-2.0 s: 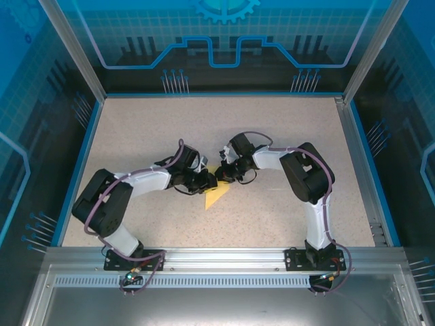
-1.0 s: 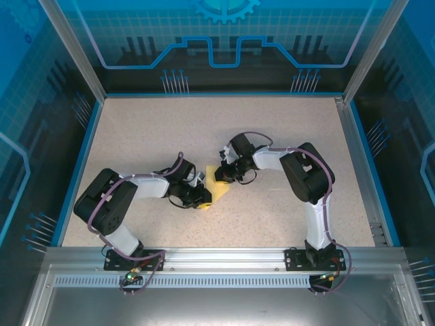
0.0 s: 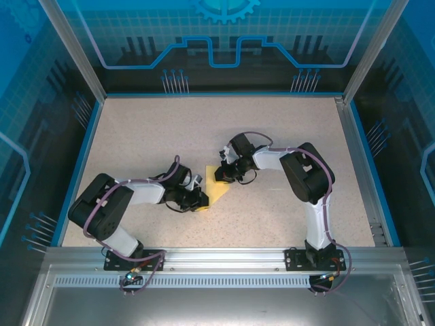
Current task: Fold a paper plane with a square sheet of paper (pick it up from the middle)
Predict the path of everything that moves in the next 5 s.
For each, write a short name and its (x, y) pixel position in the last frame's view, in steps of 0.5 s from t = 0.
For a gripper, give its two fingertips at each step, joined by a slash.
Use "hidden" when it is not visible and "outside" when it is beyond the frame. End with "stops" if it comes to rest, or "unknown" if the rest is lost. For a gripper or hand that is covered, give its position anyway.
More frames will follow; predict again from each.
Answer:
robot's left gripper: (207, 208)/(209, 207) (202, 213)/(205, 212) (198, 191)/(205, 188) (201, 192)/(210, 191) (200, 192)/(208, 191) stops
robot's right gripper: (215, 182)/(216, 182) (215, 182)/(216, 182) (216, 173)/(221, 174) (227, 180)/(234, 182) (226, 184)/(233, 185) (226, 184)/(231, 185) (226, 184)/(231, 186) (225, 184)/(231, 186) (225, 183)/(231, 186) (220, 184)/(225, 187) (216, 182)/(223, 185)

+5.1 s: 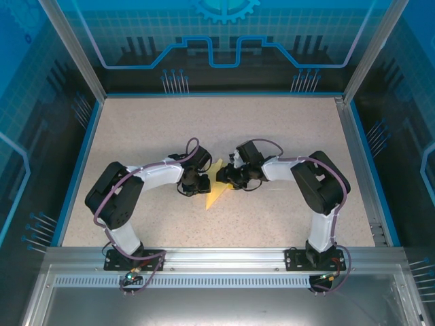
yellow folded paper: (215, 182) (215, 181) (216, 179) (224, 181) (237, 184) (231, 186) (220, 188) stops
robot's left gripper: (201, 192)/(206, 192) (201, 192)/(206, 192) (201, 192)/(207, 191) (188, 180)/(196, 177) (162, 185)/(175, 177) (156, 188)/(171, 179) (171, 192)/(186, 184) (187, 194)/(201, 186) (189, 192)/(203, 184) stops
robot's right gripper: (216, 181)/(222, 185) (213, 179)/(219, 182) (212, 181)/(213, 182) (231, 165)/(231, 165) (246, 175)/(247, 174) (213, 186)/(222, 183) (207, 175)/(221, 173) (214, 178)/(223, 180) (214, 176)/(217, 177) (226, 178)/(231, 180) (225, 178)/(228, 178)

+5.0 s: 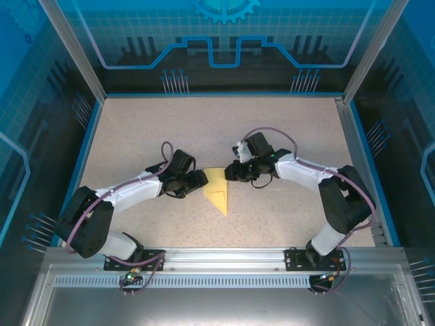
robot's left gripper: (190, 189)/(203, 182) (189, 189)/(203, 182) (192, 190)/(206, 182) (196, 189)/(209, 182) (201, 190)/(213, 184) (207, 188)/(216, 182) (211, 187)/(216, 183) (214, 185)/(214, 184) stops
robot's right gripper: (225, 178)/(228, 178) (219, 194)/(221, 194) (224, 194)/(226, 194) (227, 195)/(228, 196) (227, 195)/(228, 196) (226, 195)/(228, 196) (225, 195)/(228, 195) (230, 189)/(236, 189) (223, 207)/(230, 200) (221, 202)/(226, 195) (224, 197)/(226, 194)

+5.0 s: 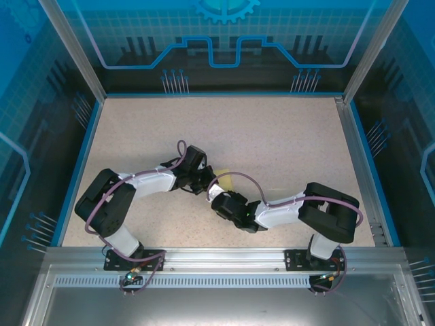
yellow folded paper: (223, 186) (222, 185) (223, 182) (226, 179) (225, 181) (224, 182) (222, 183) (222, 183) (222, 183) (217, 180) (216, 179)
robot's left gripper: (217, 184)/(217, 184) (207, 188)/(216, 182) (196, 181)/(209, 172) (199, 182)/(211, 173) (210, 180)/(223, 169) (213, 182)/(220, 177) (215, 181)/(215, 181) (215, 180)/(215, 180) (214, 180)/(214, 180) (197, 176)/(208, 167) (193, 179)/(203, 171)
robot's right gripper: (224, 197)/(226, 194) (225, 196)/(225, 196) (229, 194)/(229, 194) (230, 189)/(230, 189) (228, 190)/(228, 190) (225, 194)/(225, 194) (221, 200)/(225, 196) (224, 200)/(228, 196) (226, 197)/(226, 197) (221, 194)/(221, 194) (220, 192)/(220, 192)

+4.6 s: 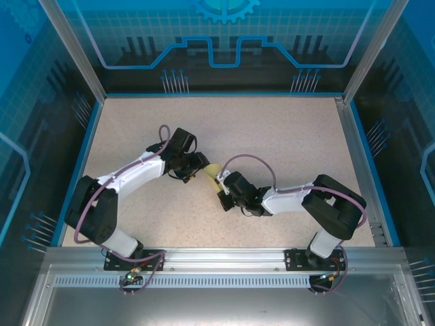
robot's left gripper: (194, 175)/(206, 166) (195, 179)/(204, 172) (204, 179)/(211, 172) (213, 178)/(219, 171) (217, 177)/(224, 171) stops
robot's right gripper: (221, 193)/(221, 193) (220, 192)/(220, 192) (221, 192)/(221, 192) (222, 191)/(222, 191) (222, 191)/(222, 191) (222, 191)/(222, 191) (225, 192)/(226, 192) (226, 195)/(228, 195) (226, 196)/(227, 197) (226, 199)/(227, 199) (228, 201)/(228, 201)

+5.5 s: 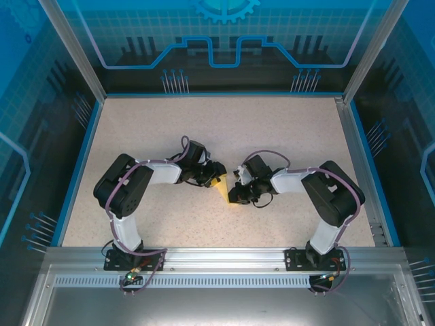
robot's right gripper: (229, 202)/(230, 202) (230, 203)/(231, 203) (234, 202)/(235, 202) (221, 193)/(221, 193) (224, 198)/(224, 198) (228, 204)/(229, 204) (232, 207)/(233, 207) (221, 191)/(222, 191) (224, 194)/(224, 194) (223, 193)/(224, 193) (219, 190)/(219, 190)

